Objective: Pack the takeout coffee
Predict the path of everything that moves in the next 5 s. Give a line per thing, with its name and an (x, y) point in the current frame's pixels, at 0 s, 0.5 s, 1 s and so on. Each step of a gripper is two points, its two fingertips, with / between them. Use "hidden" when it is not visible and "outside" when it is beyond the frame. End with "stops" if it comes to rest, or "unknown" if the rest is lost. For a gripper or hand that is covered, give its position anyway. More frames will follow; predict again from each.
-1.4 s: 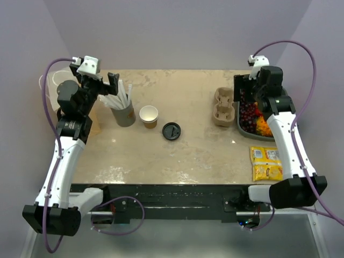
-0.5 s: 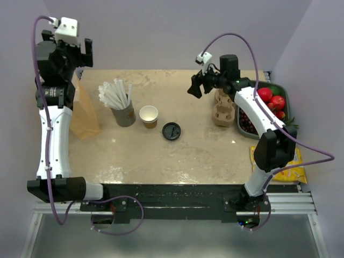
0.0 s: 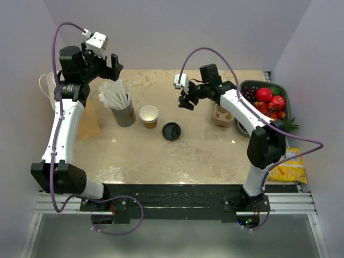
robot's left gripper: (104, 58)/(122, 65) (102, 59)/(121, 65) (98, 60)/(118, 67) (100, 64)/(120, 70) (101, 65)/(120, 71) (101, 66)/(121, 72) (101, 66)/(121, 72) (102, 68)/(121, 73) (103, 69)/(122, 74) (103, 70)/(122, 75) (104, 72)/(123, 77)
robot's right gripper: (178, 106)/(180, 95) (157, 126)/(152, 118) (153, 125)/(150, 119) (153, 122)/(150, 117) (154, 125)/(152, 121) (154, 125)/(152, 121) (154, 125)/(152, 120) (154, 125)/(152, 121) (152, 123)/(150, 118) (152, 123)/(151, 120) (152, 120)/(152, 120)

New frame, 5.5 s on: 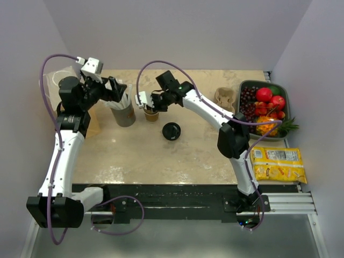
inner brown paper cup: (151, 108) (153, 103) (161, 101) (175, 127) (178, 138) (180, 148) stops
robot's left gripper: (108, 79)/(125, 85) (119, 88)/(135, 95) (117, 82)/(133, 91) (112, 83)/(130, 95) (113, 86)/(130, 98) (112, 85)/(129, 97) (112, 86)/(130, 98) (123, 89)/(138, 99) stops
robot's right gripper: (151, 110)/(151, 110) (153, 104)/(153, 104) (164, 107)/(164, 107) (190, 149)/(190, 149) (184, 151)/(184, 150) (181, 155)/(180, 152) (176, 142)/(175, 136) (174, 120)/(176, 117) (172, 118)/(173, 116) (174, 123)/(175, 121) (174, 122)/(175, 121)

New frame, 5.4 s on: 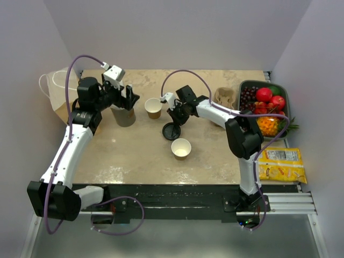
black plastic cup lid: (171, 131) (171, 131) (169, 123) (174, 119) (180, 123) (181, 134) (181, 140) (180, 143) stops
robot's left gripper: (124, 88)/(139, 96) (124, 89)/(138, 97) (123, 89)/(138, 97) (128, 101)/(142, 111) (143, 112)/(154, 123) (146, 117)/(156, 128) (150, 111)/(160, 121) (160, 110)/(169, 119) (165, 114)/(173, 123) (166, 117)/(175, 126) (167, 120)/(175, 129)
robot's right gripper: (175, 124)/(176, 123) (175, 123)/(175, 123) (174, 119)/(174, 119) (181, 113)/(181, 113) (183, 123)/(184, 123) (184, 128)/(184, 127) (183, 133)/(183, 133) (181, 136)/(181, 136) (180, 138)/(180, 138) (182, 141)/(182, 140) (184, 146)/(184, 145)

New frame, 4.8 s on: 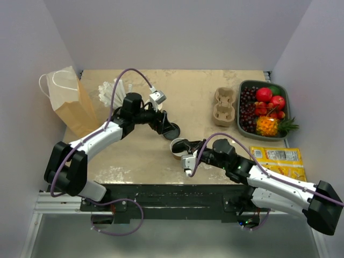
robot's left gripper: (167, 119)/(175, 128) (168, 121)/(176, 130) (169, 125)/(176, 133) (170, 128)/(177, 137) (171, 132)/(178, 140) (171, 135)/(178, 143) (171, 137)/(178, 144) (172, 134)/(179, 141) (170, 133)/(178, 140) (168, 133)/(176, 139) (166, 129)/(174, 136)
robot's right gripper: (183, 144)/(183, 143) (185, 149)/(185, 146) (185, 151)/(185, 148) (186, 153)/(185, 150) (186, 156)/(186, 153) (186, 158)/(185, 155) (184, 156)/(184, 153) (182, 152)/(182, 149) (180, 148)/(181, 144) (187, 132)/(189, 128) (191, 147)/(193, 141)

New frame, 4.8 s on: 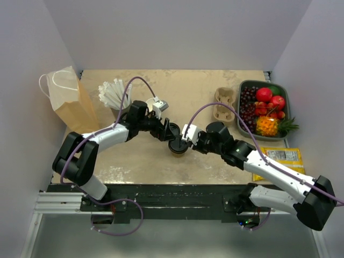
robot's left gripper: (166, 130)/(175, 137) (167, 130)/(175, 136) (168, 130)/(176, 137) (168, 135)/(175, 141) (168, 134)/(175, 140) (166, 135)/(174, 140) (166, 136)/(174, 141) (166, 137)/(174, 142) (166, 142)/(173, 145) (166, 142)/(171, 143) (165, 145)/(171, 145)
robot's right gripper: (191, 144)/(193, 139) (190, 149)/(192, 143) (189, 150)/(191, 144) (187, 148)/(189, 143) (186, 147)/(188, 142) (186, 146)/(187, 141) (180, 134)/(183, 127) (179, 136)/(183, 132) (177, 140)/(180, 138) stops

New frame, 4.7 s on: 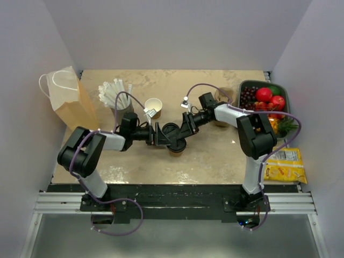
robot's left gripper: (165, 143)/(171, 143) (165, 144)/(171, 144) (163, 140)/(170, 141) (164, 139)/(170, 140) (164, 139)/(170, 141) (166, 143)/(172, 142) (167, 143)/(172, 142) (167, 142)/(173, 141) (168, 141)/(173, 141) (171, 149)/(176, 150) (172, 148)/(176, 149)
robot's right gripper: (177, 138)/(179, 138) (178, 141)/(180, 140) (180, 140)/(182, 138) (176, 137)/(180, 135) (173, 137)/(176, 135) (175, 139)/(177, 137) (180, 139)/(182, 137) (184, 145)/(185, 144) stops

